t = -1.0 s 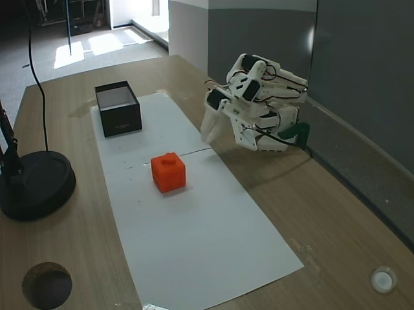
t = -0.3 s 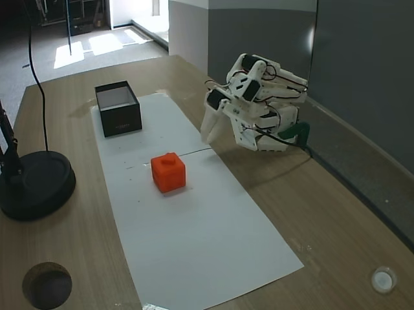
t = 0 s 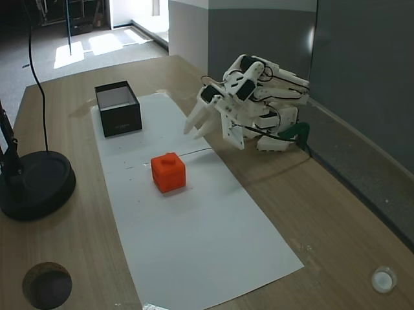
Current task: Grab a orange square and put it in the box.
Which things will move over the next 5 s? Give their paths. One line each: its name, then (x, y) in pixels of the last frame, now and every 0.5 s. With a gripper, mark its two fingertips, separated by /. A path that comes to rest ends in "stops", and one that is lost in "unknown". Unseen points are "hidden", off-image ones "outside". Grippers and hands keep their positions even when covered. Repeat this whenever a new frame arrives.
orange cube: (168, 172) (168, 172) (168, 172) (168, 172) (168, 165) (143, 111) (119, 68) (116, 87) (112, 102) (115, 105) (115, 105)
white robot gripper: (185, 134)/(195, 138) (171, 85)/(193, 112) (152, 150)/(187, 146) (151, 168)/(185, 157) (153, 169)/(182, 155) (133, 111)/(153, 106) (112, 64)/(126, 67) (112, 72)/(128, 77) (122, 72)/(139, 77) (149, 76)/(162, 77) (171, 77)/(179, 79)

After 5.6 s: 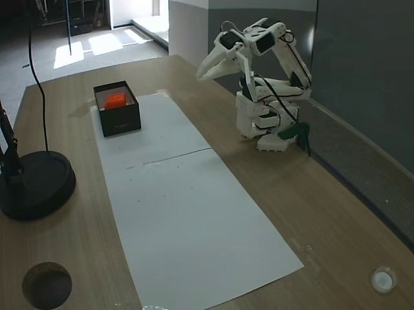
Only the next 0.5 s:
white robot gripper: (197, 79)/(199, 81) (197, 118)/(200, 120)

